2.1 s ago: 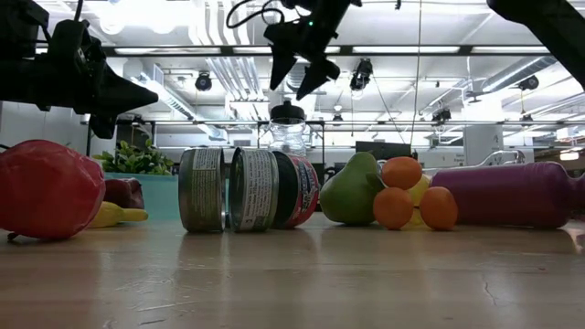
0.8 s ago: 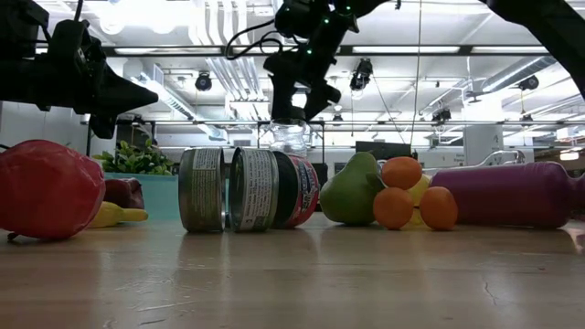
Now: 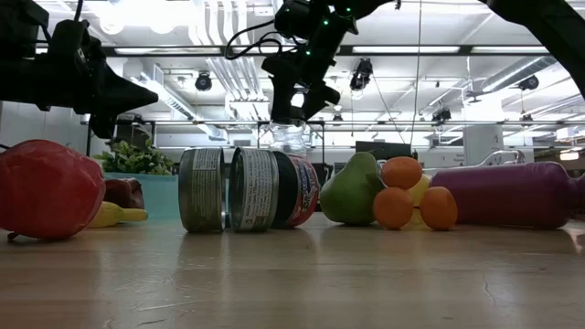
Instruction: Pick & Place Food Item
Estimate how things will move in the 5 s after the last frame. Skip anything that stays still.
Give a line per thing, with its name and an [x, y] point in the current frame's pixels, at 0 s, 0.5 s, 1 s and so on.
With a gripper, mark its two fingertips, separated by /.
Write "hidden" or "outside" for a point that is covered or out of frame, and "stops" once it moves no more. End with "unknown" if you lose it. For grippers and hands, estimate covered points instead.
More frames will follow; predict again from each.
clear bottle with black cap: [288, 161] [288, 161] [288, 161] [290, 157] [292, 135] [337, 105] [384, 80] [422, 91] [434, 115] [457, 131] [477, 145]
robot's right gripper: [274, 117]/[295, 125] [275, 118]/[295, 125] [275, 118]/[296, 125] [277, 113]/[296, 120] [282, 92]/[301, 99] [318, 55]/[338, 61] [372, 40]/[393, 42] [405, 54]/[429, 54] [414, 77]/[439, 76] [436, 88]/[464, 89] [455, 102]/[485, 103]

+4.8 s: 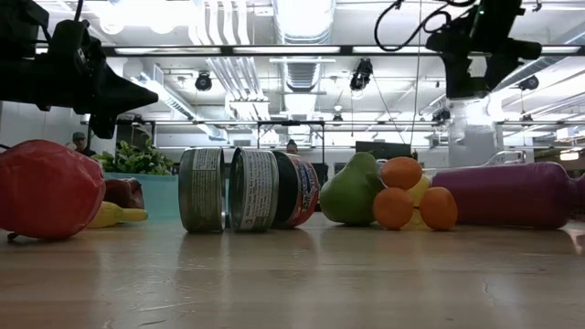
clear bottle with black cap: [473, 143] [485, 150] [490, 154] [471, 151] [443, 154] [423, 163] stops
robot's right gripper: [449, 97]/[479, 98] [463, 106]/[495, 108] [466, 105]/[497, 107] [451, 99]/[481, 101] [423, 111]/[448, 113] [405, 123]/[428, 125] [405, 128]/[428, 130] [404, 128]/[430, 131] [405, 119]/[432, 121] [408, 81]/[436, 87] [400, 61]/[429, 69]

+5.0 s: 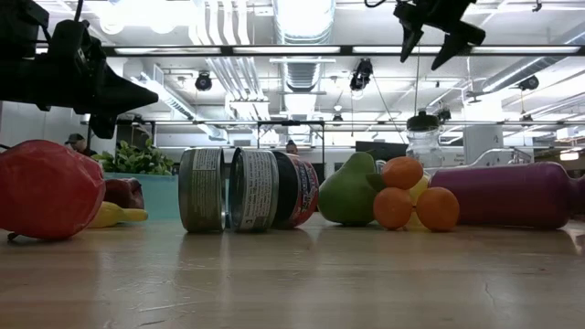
purple bottle: [510, 195] [510, 195] [510, 195] [510, 195] [510, 195] [510, 195] [510, 195] [510, 195] [515, 195] [536, 195] [557, 196]
yellow bottle: [448, 198] [448, 198] [448, 198] [448, 198] [448, 198] [448, 198] [448, 198] [448, 198] [451, 198] [462, 196] [472, 196]
robot's right gripper: [400, 61]/[429, 69] [392, 65]/[428, 77] [388, 55]/[424, 72] [355, 59]/[393, 81] [339, 100]/[385, 116] [339, 138]/[389, 146] [355, 150]/[404, 154] [352, 165]/[401, 166] [345, 175]/[390, 177] [351, 192]/[397, 197] [351, 197]/[396, 201]

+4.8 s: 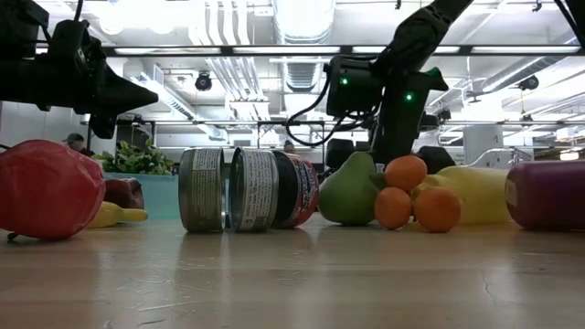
blue bottle: hidden hidden [381, 196] [381, 196] [381, 196] [381, 196] [380, 193] [383, 171] [385, 146] [386, 124] [381, 116]
robot's right gripper: [354, 198]/[400, 202] [348, 200]/[393, 203] [347, 214]/[392, 215] [348, 205]/[393, 205] [350, 208]/[396, 208] [358, 207]/[386, 207] [359, 206]/[384, 206] [363, 162]/[386, 165] [384, 117]/[407, 124] [407, 86]/[425, 91] [398, 86]/[415, 94]

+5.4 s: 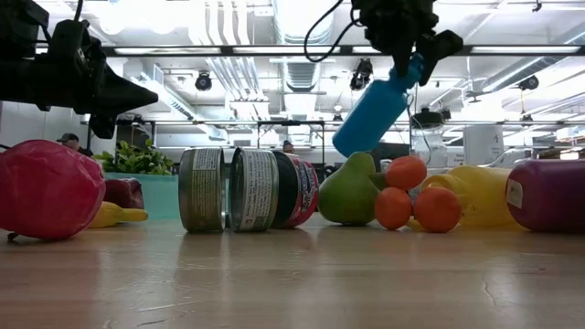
blue bottle: [377, 110] [412, 133] [441, 140] [461, 149] [459, 150] [458, 151] [458, 151] [459, 153] [458, 151] [457, 151] [446, 159]
yellow bottle: [477, 196] [477, 196] [477, 196] [494, 196] stops
robot's right gripper: [403, 75]/[421, 84] [436, 94]/[455, 101] [464, 88]/[487, 95] [485, 94]/[510, 100] [479, 95]/[508, 101] [477, 98]/[506, 103] [478, 98]/[507, 103] [481, 101]/[510, 105] [474, 97]/[503, 102] [473, 97]/[503, 102] [469, 97]/[504, 103]

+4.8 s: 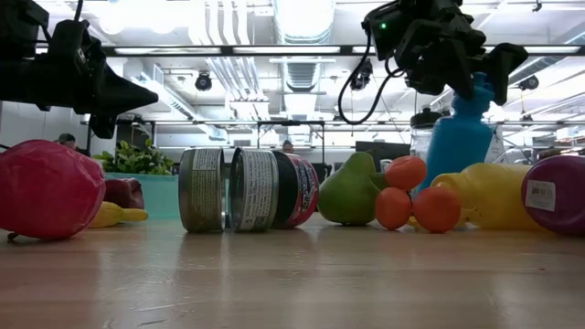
blue bottle: [456, 151] [432, 172] [408, 194] [402, 195] stops
robot's right gripper: [472, 97]/[502, 102] [469, 97]/[505, 103] [455, 96]/[487, 103] [396, 67]/[423, 71] [399, 47]/[428, 50] [401, 46]/[432, 59] [354, 47]/[376, 59] [339, 66]/[358, 75] [352, 27]/[377, 32] [380, 15]/[408, 29] [358, 77]/[390, 92]

